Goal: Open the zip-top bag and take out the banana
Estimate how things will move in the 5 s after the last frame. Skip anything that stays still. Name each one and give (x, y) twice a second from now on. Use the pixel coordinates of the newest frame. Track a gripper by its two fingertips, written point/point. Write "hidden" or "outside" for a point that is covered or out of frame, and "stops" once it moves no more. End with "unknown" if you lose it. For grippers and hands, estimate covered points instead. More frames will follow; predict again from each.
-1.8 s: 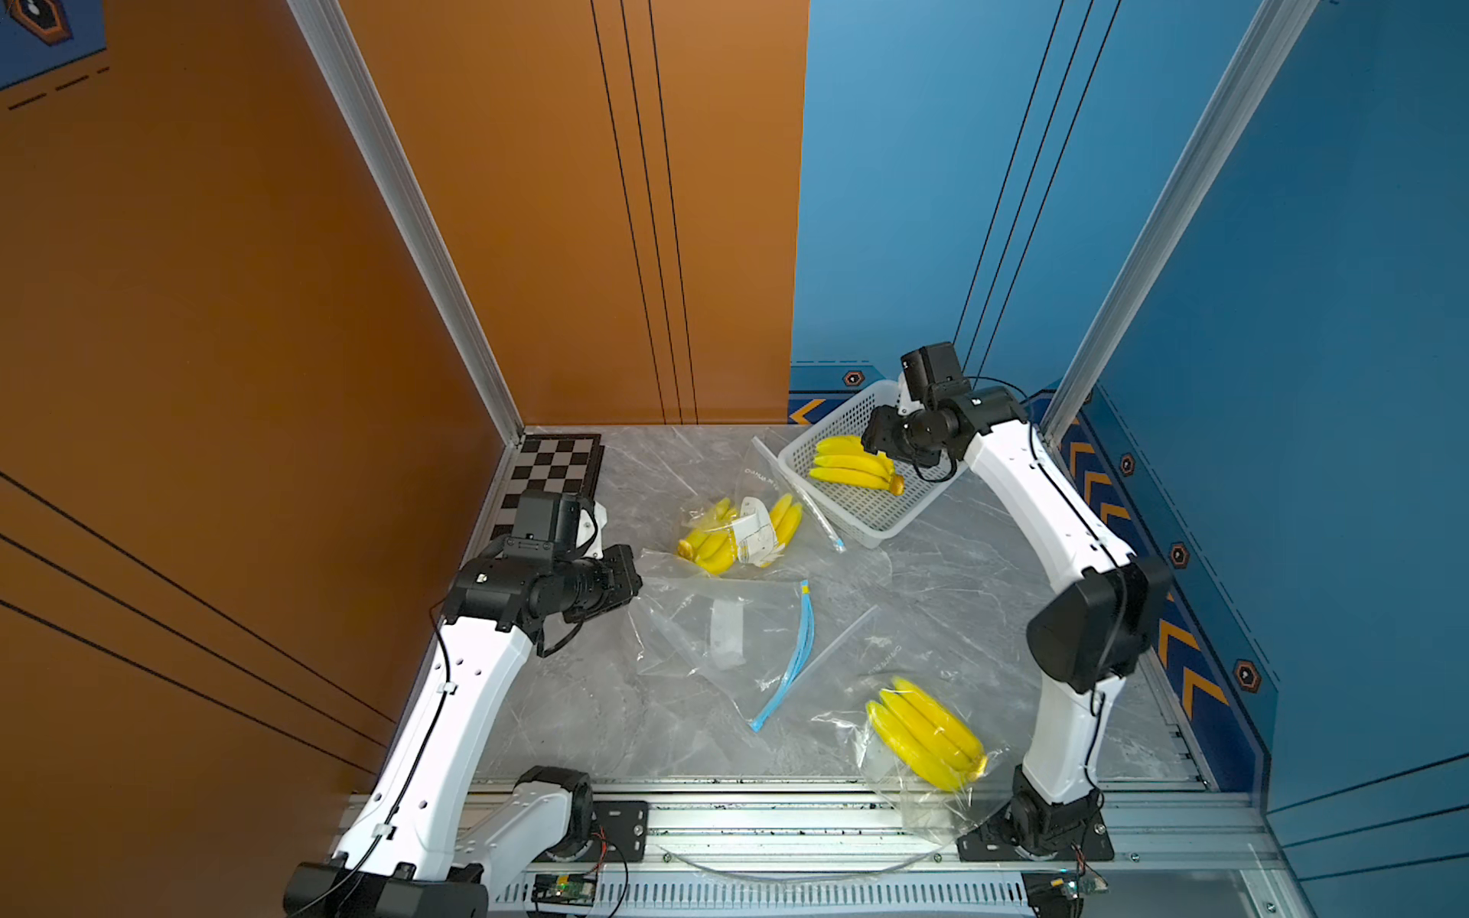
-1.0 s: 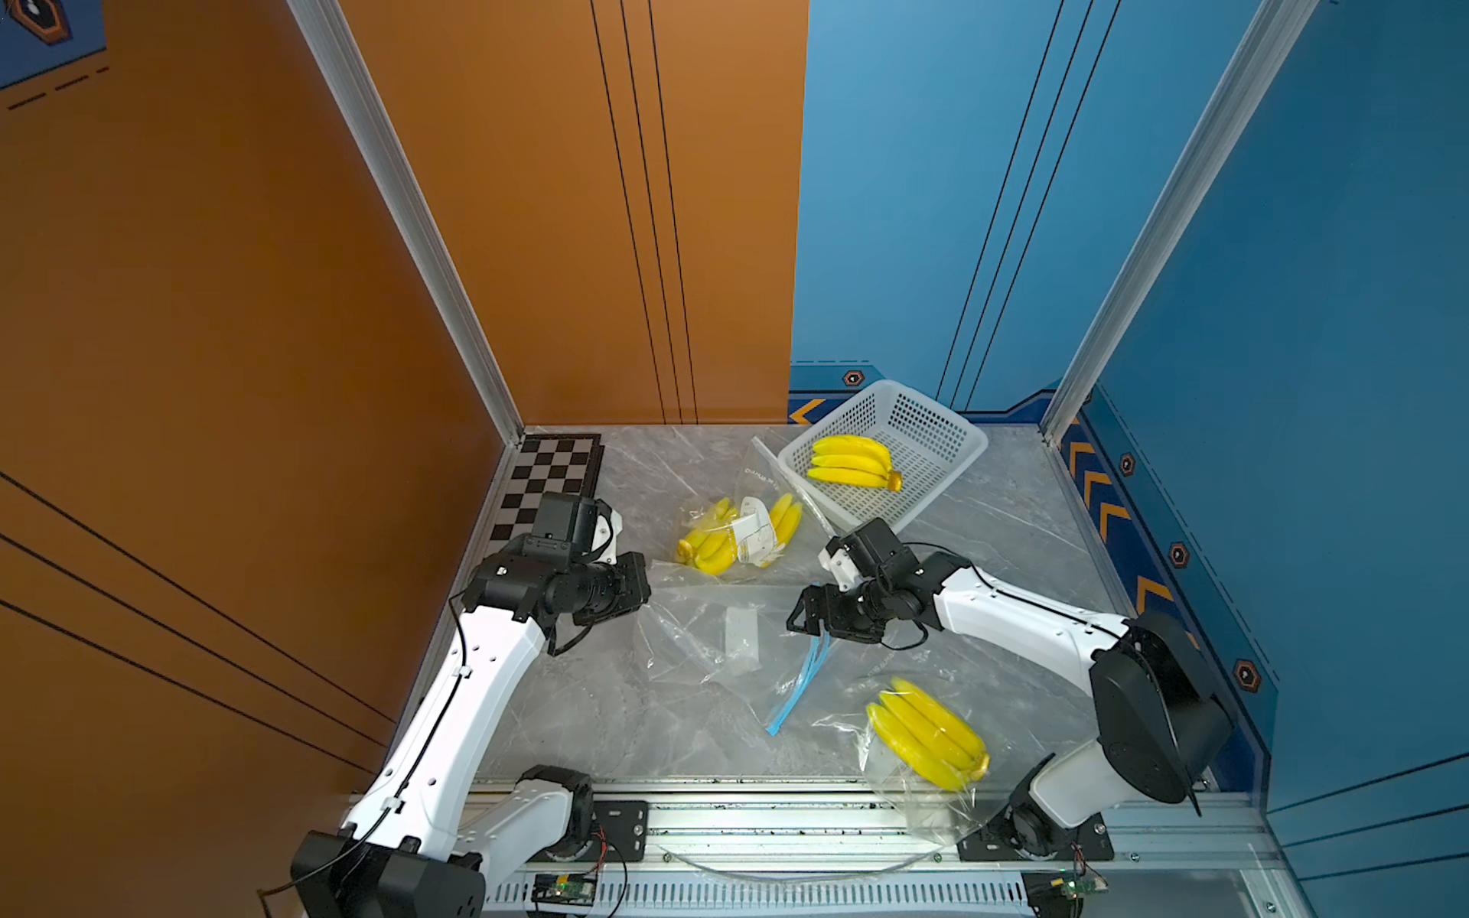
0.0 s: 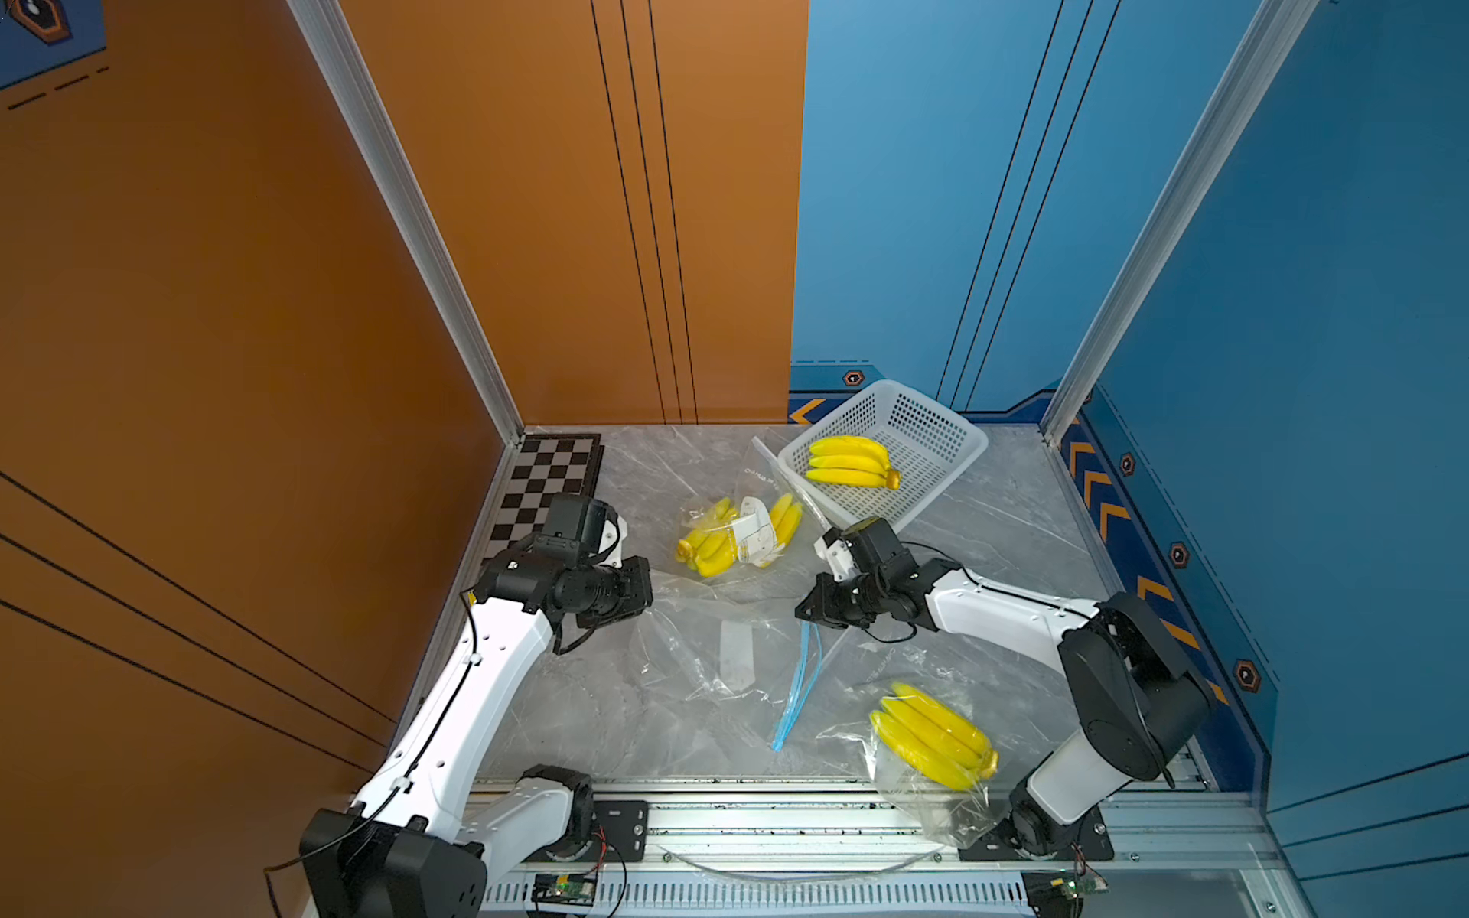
empty clear bag with blue zipper: (730, 649) (730, 649) (730, 649) (775, 592) (931, 506) (1026, 525) (1028, 558) stops
robot's left gripper: (650, 598)/(652, 598) (649, 600)/(651, 599) (650, 600)/(651, 600) (616, 610)/(669, 588) (612, 595)/(667, 574) (619, 593)/(673, 572) (632, 597)/(686, 577) (646, 592)/(699, 575) (635, 601)/(688, 582) stops
robot's right gripper: (796, 614)/(798, 614) (793, 617)/(818, 624) (787, 640)/(806, 646) (794, 585)/(795, 585) (1003, 444)/(1004, 445) (1109, 567)/(1110, 568) (1046, 530)/(1087, 580) (910, 579)/(976, 591) (844, 647)/(897, 629) (871, 658)/(920, 648) (861, 658)/(901, 654)

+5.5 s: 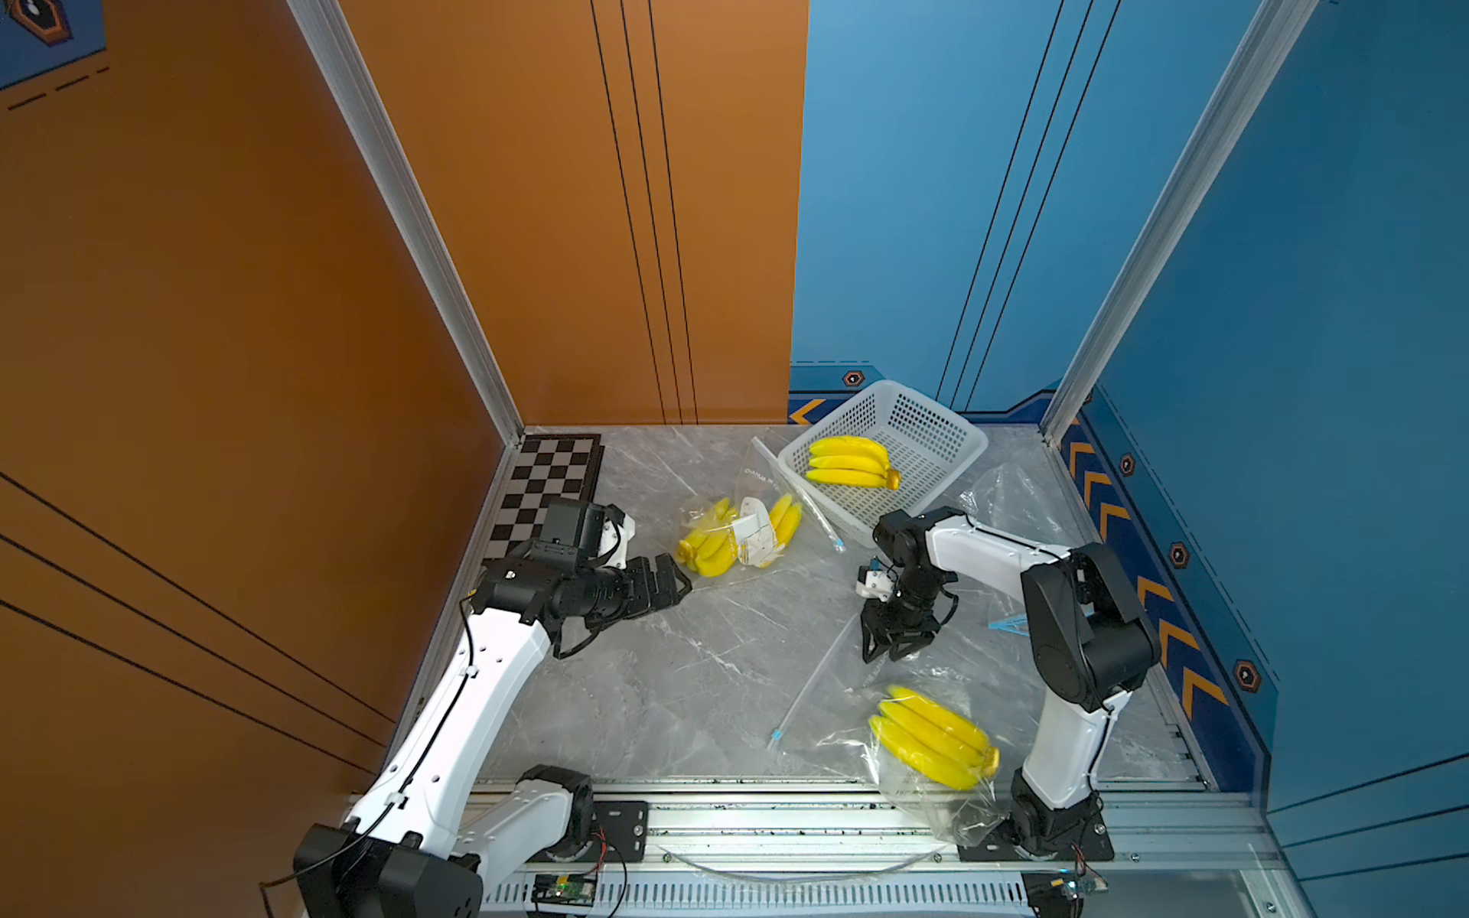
clear zip-top bag with pale zipper: (900, 728) (897, 718) (899, 723) (897, 725) (873, 661) (855, 597) (870, 586) (874, 585) (874, 585) (864, 591) (821, 589)
yellow banana bunch: (932, 739) (932, 734) (932, 736) (931, 737) (903, 683) (877, 632) (887, 627) (896, 623) (896, 622) (877, 617) (824, 609)
robot's left gripper: (636, 605)/(689, 586) (636, 606)/(689, 585) (637, 606)/(689, 585) (637, 606)/(689, 585) (638, 606)/(690, 585) (673, 600)/(718, 580) (726, 621)/(761, 604) (765, 599)/(797, 585) (774, 589)/(797, 575) (781, 561)/(783, 559) (814, 520)/(817, 522)
robot's right gripper: (866, 661)/(892, 659) (885, 640)/(926, 637) (877, 643)/(913, 643) (880, 645)/(882, 645) (879, 592)/(880, 592) (873, 520)/(875, 520) (914, 519)/(915, 519) (897, 501)/(935, 513) (855, 490)/(893, 500) (852, 489)/(891, 494) (829, 517)/(853, 470)

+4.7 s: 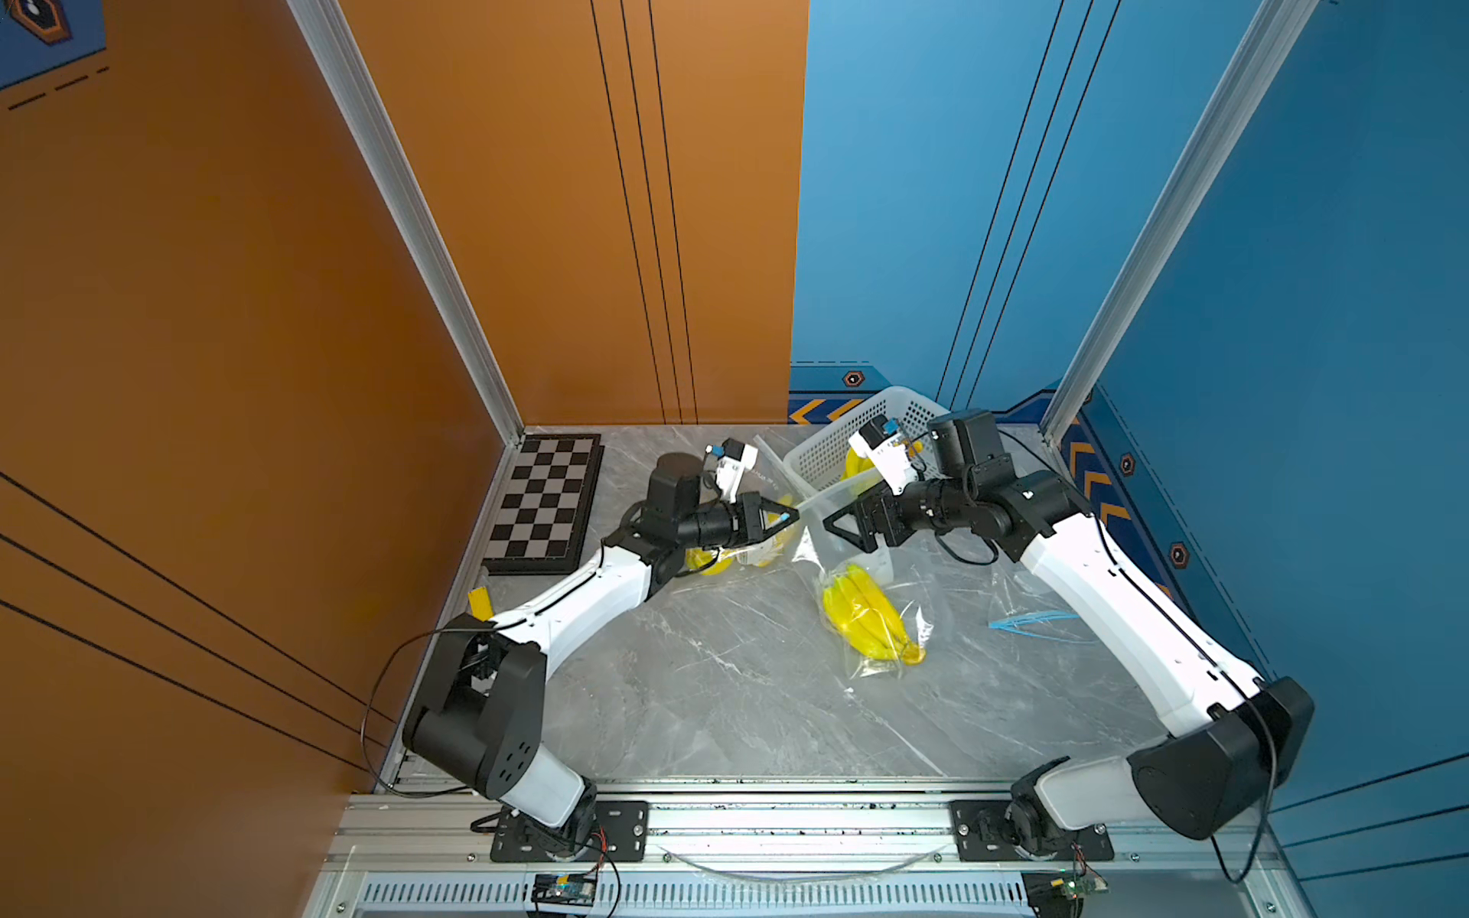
clear zip-top bag with pale zipper: (858, 594) (795, 585) (783, 588) (783, 594) (783, 601) (778, 638) stops
yellow banana bunch: (868, 615) (795, 605) (780, 609) (778, 610) (778, 615) (774, 663) stops
robot's left gripper: (797, 517)/(799, 516) (802, 538)/(805, 540) (780, 561)/(783, 564) (775, 559)/(778, 562) (735, 543)/(766, 565) (759, 539)/(779, 561) (773, 553)/(775, 556) stops
robot's right gripper: (827, 523)/(862, 500) (825, 523)/(843, 470) (813, 562)/(815, 520) (798, 556)/(798, 554) (811, 547)/(811, 546) (817, 554)/(817, 552) (817, 563)/(819, 549) (780, 564)/(782, 528) (775, 557)/(776, 538) (785, 554)/(785, 543) (786, 562)/(787, 541)

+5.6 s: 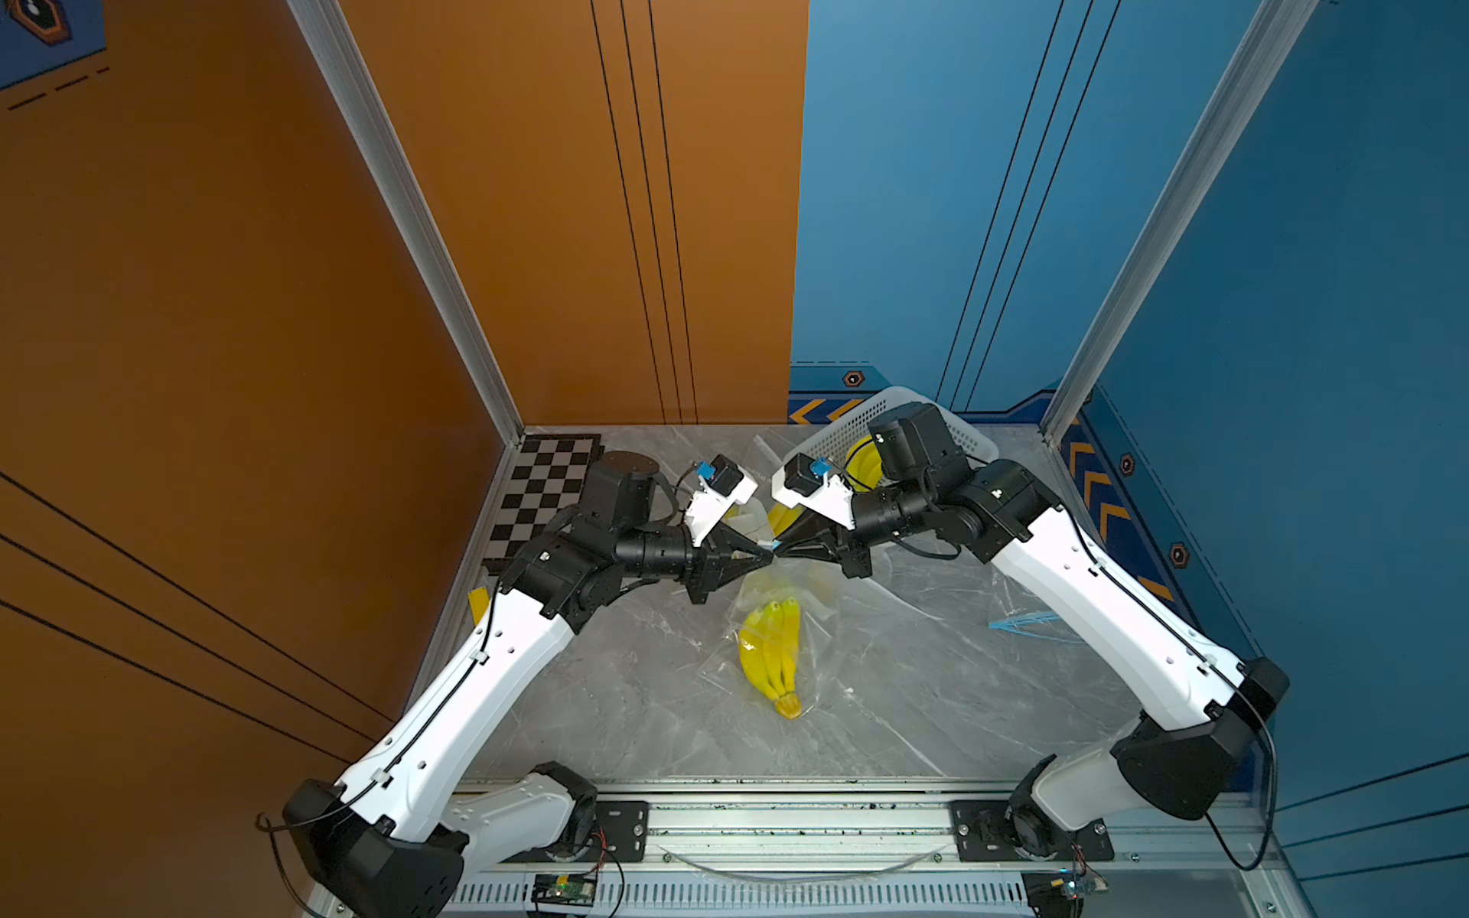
clear zip-top bag with pale zipper: (776, 631) (775, 623) (774, 616) (782, 615) (784, 614) (779, 618) (774, 624) (775, 629) (778, 632) (780, 636) (801, 597)
yellow banana bunch: (771, 652) (771, 647) (771, 643) (771, 645) (769, 644) (748, 646) (733, 653) (733, 655) (734, 652) (734, 649) (778, 629)
robot's left gripper: (771, 558)/(772, 559) (760, 556)/(761, 557) (730, 540)/(731, 541) (708, 534)/(710, 535) (706, 530)/(708, 531) (716, 537)/(717, 538) (765, 572)/(766, 574) (767, 579)/(768, 580) (758, 576)/(759, 578) (753, 572)/(754, 574) (699, 517)/(746, 554)
robot's right gripper: (776, 551)/(776, 546) (777, 553)/(777, 549) (829, 560)/(830, 556) (880, 585)/(881, 581) (896, 592)/(898, 588) (900, 611)/(903, 599) (880, 599)/(891, 554) (843, 568)/(855, 534) (829, 579)/(839, 543) (800, 607)/(804, 580) (796, 535)/(797, 534)

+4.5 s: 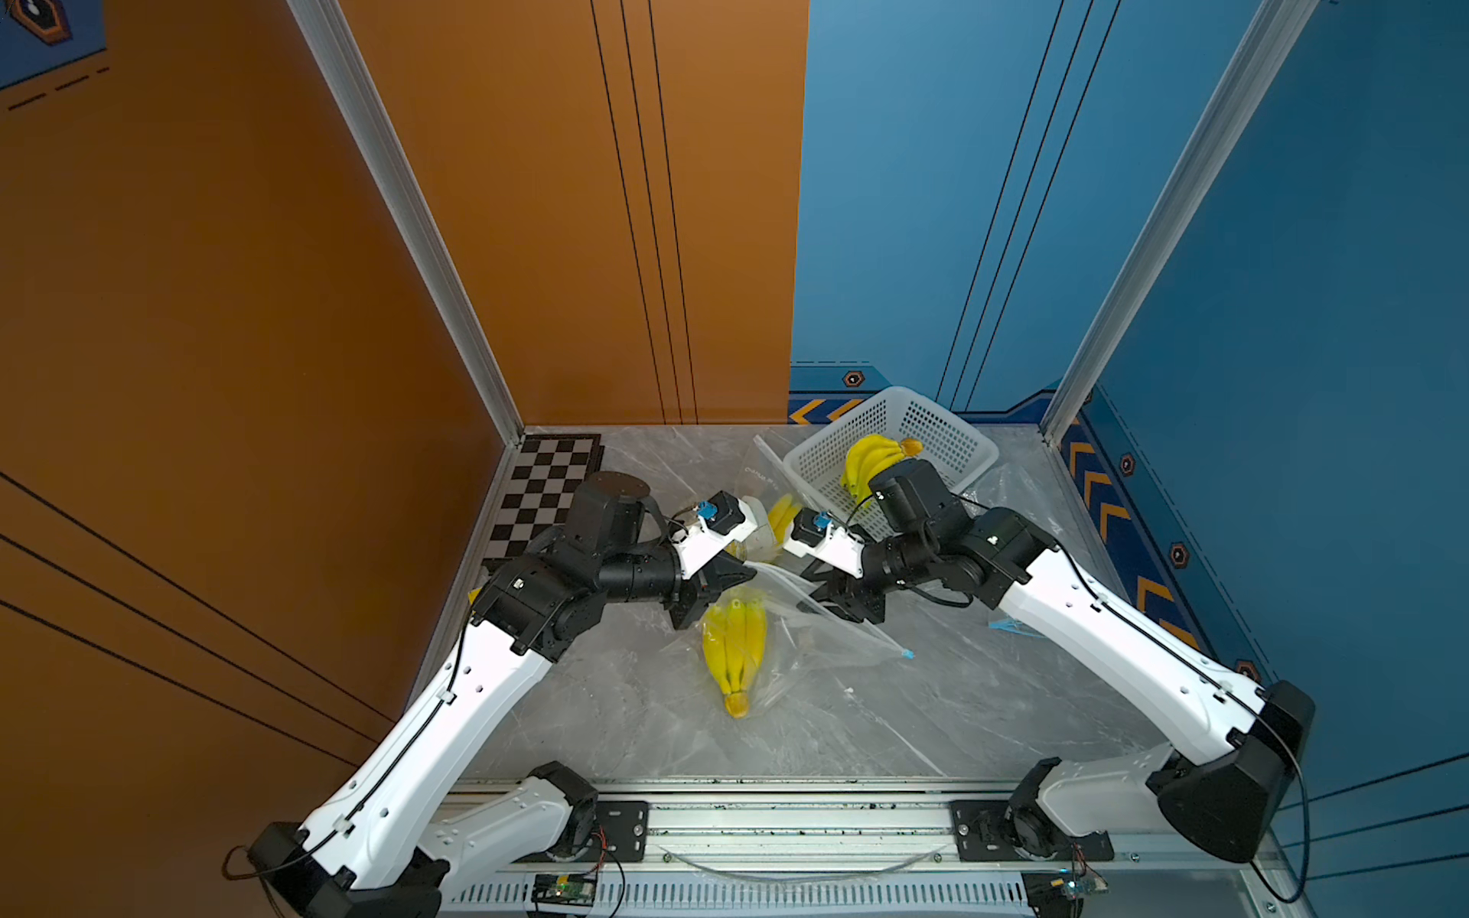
clear zip-top bag with pale zipper: (780, 636) (801, 597) (778, 594) (764, 596) (755, 593) (756, 593) (751, 610) (746, 635) (745, 631) (729, 634) (722, 635)
yellow banana bunch: (734, 649) (778, 629) (764, 597) (750, 600) (739, 604) (746, 607) (744, 627) (723, 644) (724, 639) stops
robot's left gripper: (753, 572)/(754, 574) (699, 517)/(746, 554) (702, 549)/(750, 534) (702, 584)/(751, 563) (711, 561)/(762, 539) (731, 556)/(741, 555) (676, 539)/(678, 539) (749, 604)/(751, 605) (773, 592)/(774, 593) (771, 589)/(773, 589) (775, 575)/(777, 575)
robot's right gripper: (800, 607)/(804, 580) (796, 535)/(797, 534) (775, 534)/(777, 534) (765, 548)/(766, 548) (766, 526)/(767, 526) (779, 538)/(781, 538) (762, 547)/(763, 547) (833, 617)/(842, 618) (805, 595)/(808, 596) (757, 639)/(758, 639) (757, 657)/(758, 656)

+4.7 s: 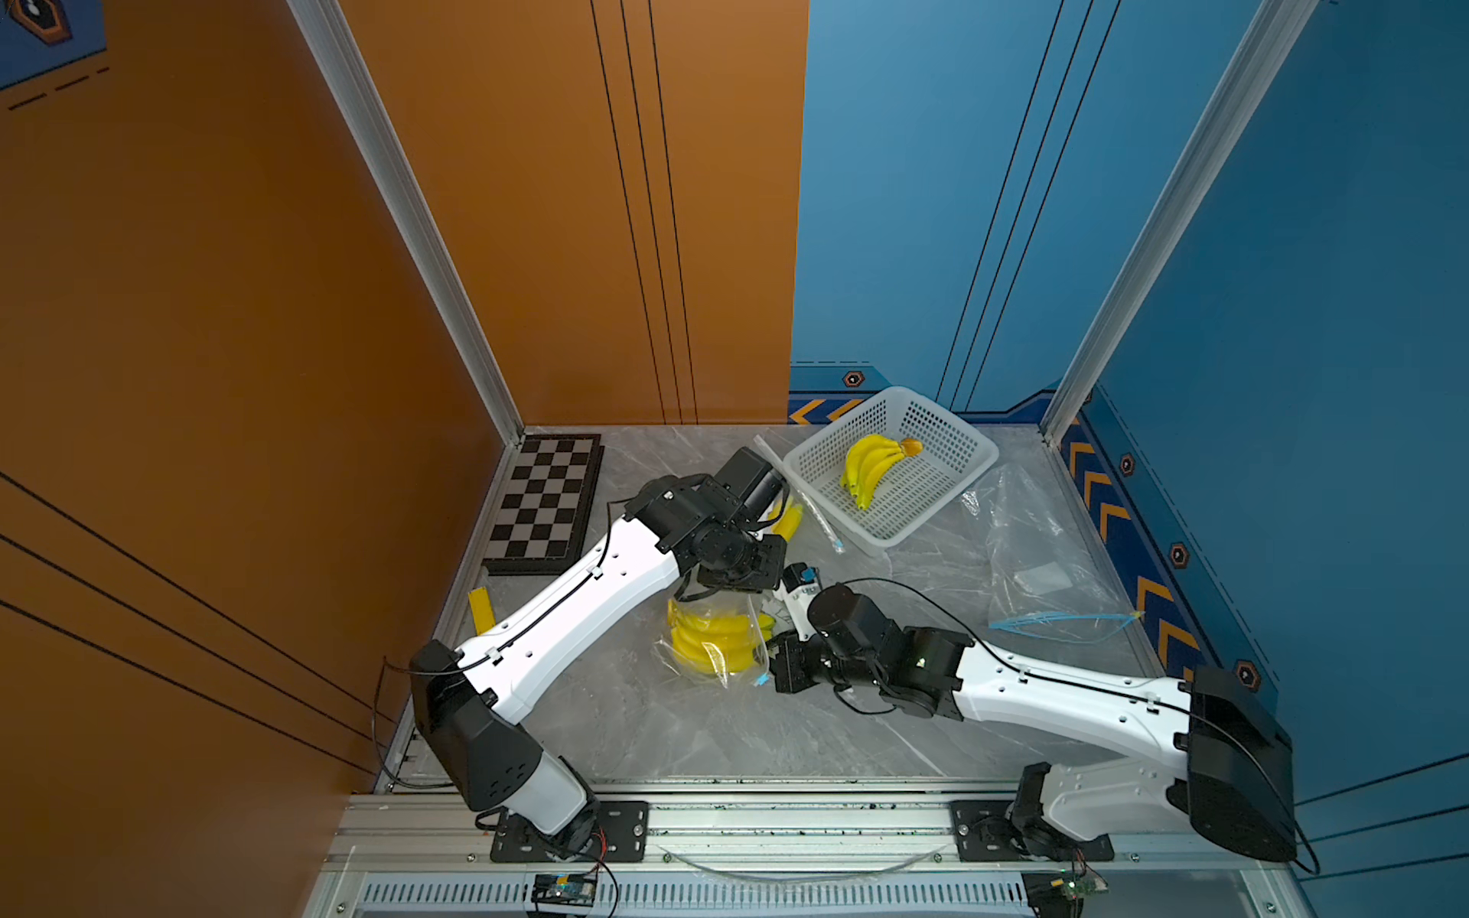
clear zip-top bag with pale zipper: (723, 633) (721, 636) (721, 636) (721, 636) (721, 631) (718, 627) (728, 617) (730, 615) (731, 609) (734, 603) (739, 599)
yellow banana bunch: (718, 636) (712, 633) (712, 633) (712, 633) (709, 631) (707, 627) (718, 615) (720, 615) (724, 607) (728, 601) (734, 595)
robot's left gripper: (767, 579)/(769, 579) (783, 592)/(794, 593) (689, 581)/(750, 574) (610, 658)/(669, 633) (624, 637)/(676, 614) (652, 609)/(672, 602) (669, 599)/(674, 598) (668, 597)/(673, 596) (674, 586)/(678, 585) stops
robot's right gripper: (755, 655)/(756, 654) (761, 651)/(762, 651) (757, 659)/(758, 659) (755, 658)/(756, 658) (752, 655)/(753, 655) (756, 645)/(759, 646) (755, 621)/(769, 624) (760, 619)/(783, 623) (745, 614)/(768, 619) (754, 613)/(781, 616) (757, 602)/(772, 604)

